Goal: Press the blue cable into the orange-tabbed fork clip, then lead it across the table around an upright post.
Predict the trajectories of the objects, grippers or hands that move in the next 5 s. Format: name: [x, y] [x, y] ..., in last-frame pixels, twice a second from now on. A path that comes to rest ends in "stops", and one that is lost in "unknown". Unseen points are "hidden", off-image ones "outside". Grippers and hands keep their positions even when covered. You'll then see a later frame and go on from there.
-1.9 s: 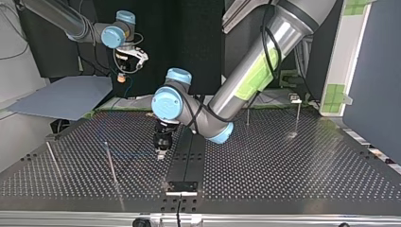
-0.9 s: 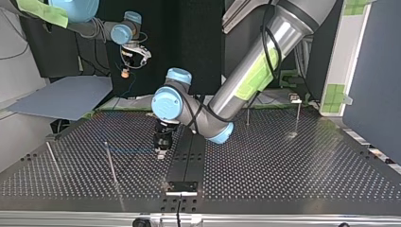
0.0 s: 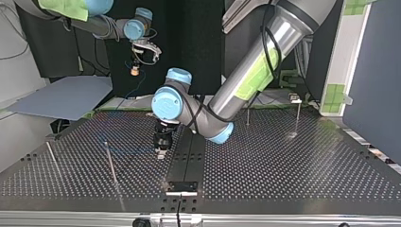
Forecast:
blue cable: [148, 149] [148, 149] [148, 149] [148, 148] [146, 147] [145, 143] [143, 139] [143, 137] [145, 136] [145, 135] [145, 132]
robot's left gripper: [160, 155] [160, 154] [161, 154] [157, 154] [146, 150] [143, 145] [142, 139] [134, 144] [128, 151] [122, 149] [126, 140]
robot's right gripper: [136, 71] [128, 68] [117, 77] [118, 90] [121, 95] stops

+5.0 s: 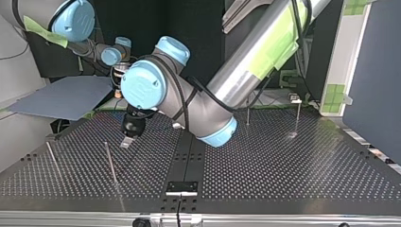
blue cable: [145, 132] [145, 130] [145, 129] [145, 129] [145, 129] [145, 130] [145, 132] [145, 134] [144, 136] [144, 140] [143, 145]
robot's left gripper: [126, 140] [125, 139] [124, 140] [137, 142] [143, 142] [143, 144] [130, 155] [120, 151] [110, 157] [110, 160] [103, 171]

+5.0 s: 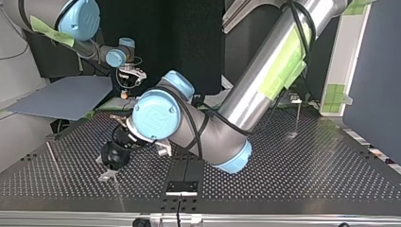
blue cable: [143, 145] [143, 146] [144, 148] [146, 148] [146, 147] [144, 147] [144, 148] [146, 152] [147, 154] stops
robot's left gripper: [103, 171] [103, 170] [106, 173] [120, 168] [116, 164] [105, 162] [103, 163] [113, 173] [116, 175] stops
robot's right gripper: [126, 95] [126, 95] [127, 95] [128, 95] [129, 95] [129, 95] [129, 95] [130, 96] [128, 95] [120, 95] [114, 98]

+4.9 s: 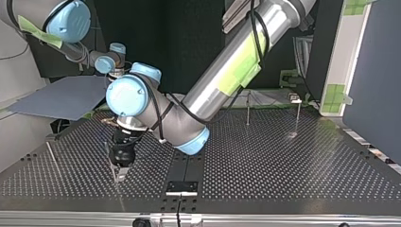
robot's left gripper: [117, 174] [122, 179] [136, 171] [133, 170] [108, 168] [107, 165] [106, 169] [113, 172] [121, 176] [123, 180] [124, 174]

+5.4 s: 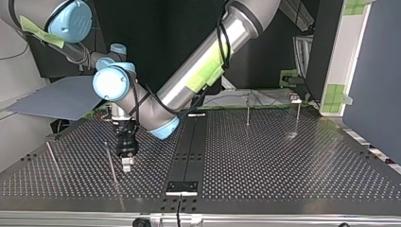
robot's left gripper: [129, 167] [124, 161] [119, 153] [121, 153] [122, 150] [119, 150] [119, 143] [111, 137] [110, 134] [112, 135] [113, 132]

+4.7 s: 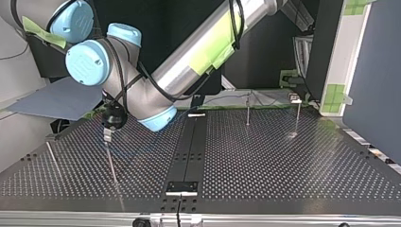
robot's left gripper: [113, 135] [110, 128] [105, 134] [104, 139] [106, 139] [115, 132] [124, 115] [146, 99] [163, 86] [180, 75] [196, 67]

